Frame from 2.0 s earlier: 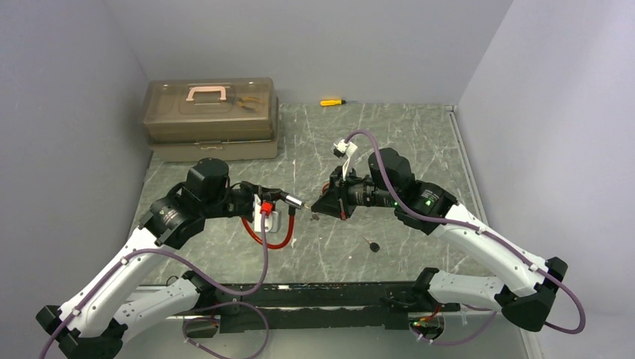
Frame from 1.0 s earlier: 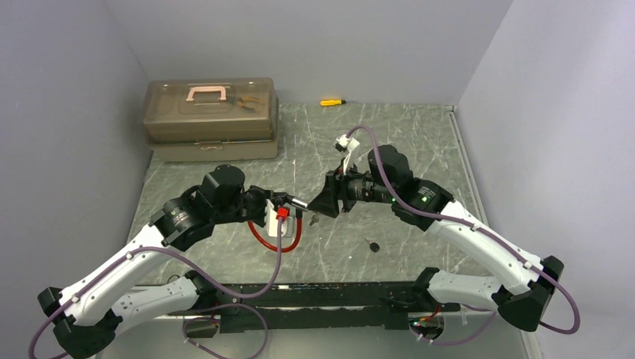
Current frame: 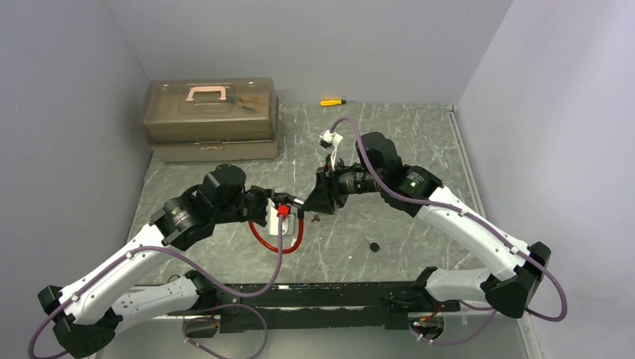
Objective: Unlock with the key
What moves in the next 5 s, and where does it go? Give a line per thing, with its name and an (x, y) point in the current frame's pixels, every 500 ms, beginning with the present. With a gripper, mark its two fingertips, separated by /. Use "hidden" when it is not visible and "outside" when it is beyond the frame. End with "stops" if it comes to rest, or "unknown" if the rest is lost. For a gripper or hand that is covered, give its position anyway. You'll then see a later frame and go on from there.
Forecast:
red cable lock: (279, 223) (278, 221) (278, 217) (282, 216) (281, 220) (278, 223) (277, 218) (276, 217) (273, 218) (273, 213) (275, 206)
small metal keys on a ring: (316, 216) hidden hidden hidden hidden hidden (316, 203) (316, 203) (315, 208) (314, 206) (314, 200)
robot's left gripper: (288, 199)/(288, 199) (288, 198)/(288, 198) (288, 195)/(288, 196) (287, 190)/(288, 219) (293, 198)/(292, 218) (292, 211)/(292, 213) (289, 206)/(289, 209) (288, 206)/(287, 208) (287, 207)/(287, 210) (284, 204)/(284, 207) (285, 192)/(284, 195)
robot's right gripper: (302, 206)/(308, 198) (300, 206)/(306, 198) (300, 206)/(303, 202) (304, 207)/(306, 201) (304, 212)/(306, 206) (301, 214)/(304, 207) (317, 201)/(321, 190) (322, 204)/(325, 196) (315, 201)/(316, 198) (312, 202)/(312, 201) (313, 195)/(313, 195)

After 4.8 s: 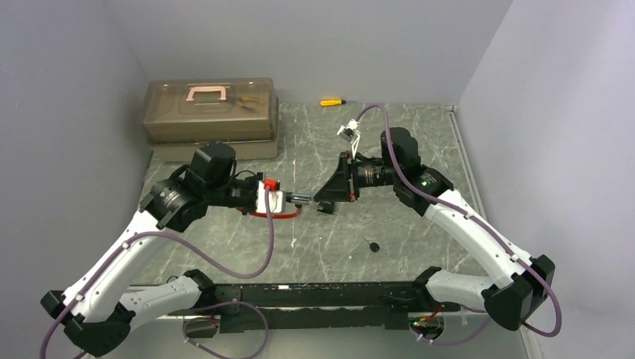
red cable lock: (275, 206) (276, 206) (266, 203) (252, 208) (246, 214) (253, 227) stops
small metal keys on a ring: (314, 200) (314, 200) (301, 182) (278, 173) (262, 180) hidden hidden hidden hidden hidden (226, 164)
robot's left gripper: (286, 197)/(286, 200) (285, 187)/(285, 189) (278, 185)/(279, 187) (252, 175)/(253, 177) (236, 191)/(237, 193) (231, 187)/(237, 200) (239, 171)/(248, 194) (248, 180)/(254, 206) (252, 180)/(258, 207) (255, 181)/(260, 208) (263, 194)/(263, 226)
robot's right gripper: (314, 196)/(315, 196) (314, 191)/(314, 191) (322, 181)/(331, 178) (330, 178)/(347, 174) (342, 196)/(363, 196) (354, 226)/(378, 229) (358, 245)/(382, 246) (363, 246)/(379, 247) (360, 246)/(369, 245) (357, 244)/(365, 244) (352, 235)/(359, 233)

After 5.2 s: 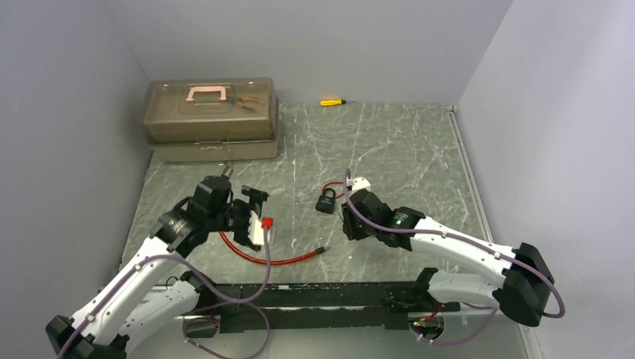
black-headed key: hidden hidden (308, 208) (304, 207) (303, 205) (303, 199) (303, 195) (306, 194) (323, 192) (346, 199) (365, 200)
robot's left gripper: (269, 196)/(265, 228) (299, 191)/(291, 212) (303, 194)/(298, 205) (302, 195)/(298, 201) (301, 197)/(301, 197) (299, 190)/(299, 190) (299, 186)/(299, 186) (300, 186)/(300, 186) (300, 181)/(297, 191) (298, 178)/(286, 201) (321, 172)/(301, 189)
robot's right gripper: (346, 229)/(352, 227) (317, 212)/(323, 208) (309, 214)/(314, 209) (305, 213)/(310, 208) (299, 214)/(309, 204) (313, 201)/(321, 197) (308, 199)/(310, 196) (305, 195)/(305, 195) (315, 194)/(315, 194) (349, 202)/(350, 202) (369, 202)/(370, 202)

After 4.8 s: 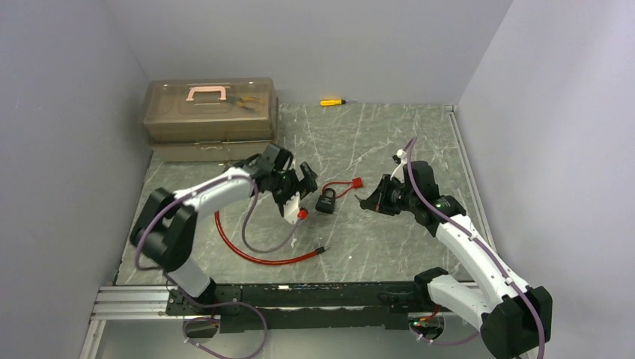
black-headed key: (361, 202) (374, 195) (374, 195) (376, 192) stops
black padlock: (325, 201) (326, 201) (329, 201) (330, 201) (325, 202) (319, 203) (314, 204) (314, 205) (314, 205) (314, 208) (312, 210)
small red padlock with cable loop: (343, 187) (343, 187) (344, 187) (344, 187) (336, 187) (328, 186) (320, 185) hidden hidden (320, 184) (320, 184)
robot's left gripper: (316, 177)/(297, 195) (334, 189)/(313, 204) (347, 186)/(328, 201) (354, 172)/(337, 189) (343, 184)/(326, 197) (322, 192)/(305, 207) (329, 171)/(318, 195) (318, 196)/(318, 216) (319, 196)/(322, 217) (324, 201)/(321, 219) (320, 213)/(315, 228)
robot's right gripper: (364, 205)/(364, 205) (376, 198)/(376, 198) (376, 198)/(377, 198) (378, 194)/(378, 195) stops

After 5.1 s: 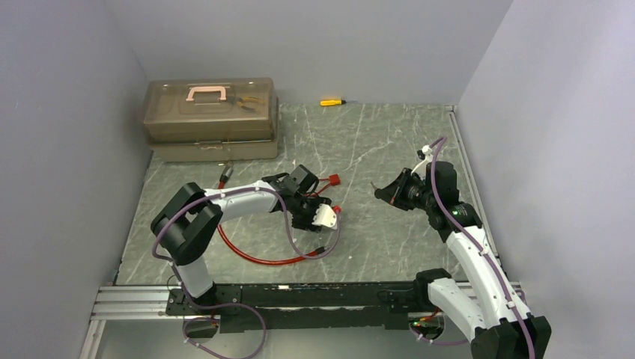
black-headed key: (376, 190) (376, 190) (376, 190) (376, 190) (376, 190) (376, 190) (376, 190) (376, 190) (376, 190) (371, 193) (363, 196)
black padlock: (312, 210) (313, 209) (312, 210) (311, 211) (307, 216) (304, 220) (304, 220) (299, 224) (297, 224) (294, 226) (282, 234)
robot's left gripper: (319, 215)/(313, 230) (321, 186)/(316, 206) (326, 187)/(320, 205) (324, 187)/(317, 204) (310, 193)/(304, 211) (301, 198)/(296, 217) (307, 195)/(297, 221) (321, 213)/(302, 233) (317, 218)/(299, 233) (307, 226)/(296, 236) (295, 228)/(283, 240)
robot's right gripper: (378, 194)/(379, 194) (379, 193)/(379, 194) (379, 193)/(379, 193) (379, 193)/(379, 193) (378, 193)/(379, 193) (379, 193)/(379, 193) (379, 193)/(379, 193) (379, 193)/(379, 193) (378, 194)/(379, 194) (376, 195)/(376, 195) (363, 198)/(363, 198)

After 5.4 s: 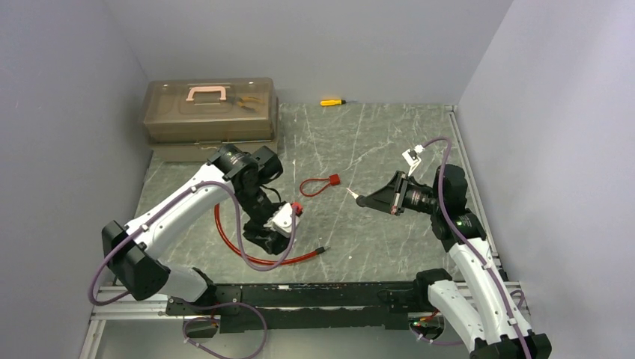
black-headed key: (357, 198) (354, 202) (344, 204) (331, 203) (325, 199) (323, 199) (322, 198) (321, 198) (325, 197) (330, 195) (334, 193)
black padlock: (270, 241) (281, 231) (285, 199) (291, 190) (295, 192) (297, 193) (298, 194) (298, 194) (299, 196) (300, 198) (300, 202)
robot's left gripper: (285, 237)/(273, 252) (293, 234)/(285, 246) (293, 192)/(287, 208) (300, 180)/(296, 197) (304, 183)/(300, 201) (304, 183)/(301, 201) (305, 184)/(302, 202) (304, 184)/(301, 201) (304, 186)/(301, 204) (308, 188)/(305, 206) (301, 188)/(300, 206)
robot's right gripper: (361, 200)/(361, 201) (358, 204)/(358, 204) (350, 204)/(350, 204) (332, 202)/(333, 202) (327, 201)/(327, 201) (325, 199)/(325, 199) (324, 199)/(324, 199) (322, 199)/(322, 199) (323, 199)/(323, 199) (330, 192)/(330, 193) (337, 195)/(337, 195)

